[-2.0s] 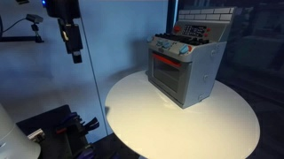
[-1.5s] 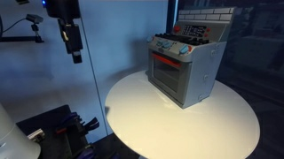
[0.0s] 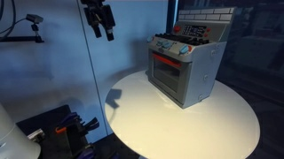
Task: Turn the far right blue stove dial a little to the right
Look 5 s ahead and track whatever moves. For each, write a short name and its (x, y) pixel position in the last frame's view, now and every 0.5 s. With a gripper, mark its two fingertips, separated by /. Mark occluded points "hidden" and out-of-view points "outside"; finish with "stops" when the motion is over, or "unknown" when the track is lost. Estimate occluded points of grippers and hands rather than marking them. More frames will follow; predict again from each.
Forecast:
gripper: (111, 41)/(100, 38) (126, 40)/(114, 37) (137, 39)/(125, 37) (141, 39)/(129, 37) (142, 39)/(130, 37) (143, 40)/(131, 38) (146, 41)/(135, 39) (147, 41)/(136, 39) (149, 39)/(137, 38) stops

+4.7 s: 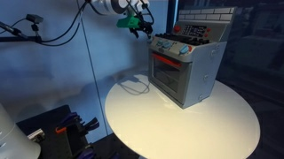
gripper: (149, 39)/(138, 38) (150, 38)/(139, 38) (149, 39)/(138, 38) (148, 40)/(140, 39) (149, 40)/(141, 39) (149, 40)/(146, 39) stops

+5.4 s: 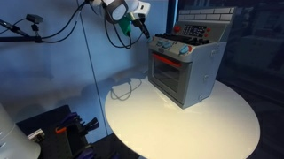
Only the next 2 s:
gripper: (148, 38)/(147, 36) (147, 34)/(141, 27) (141, 35)/(136, 27) (138, 36)/(132, 29) (130, 39)/(125, 33)

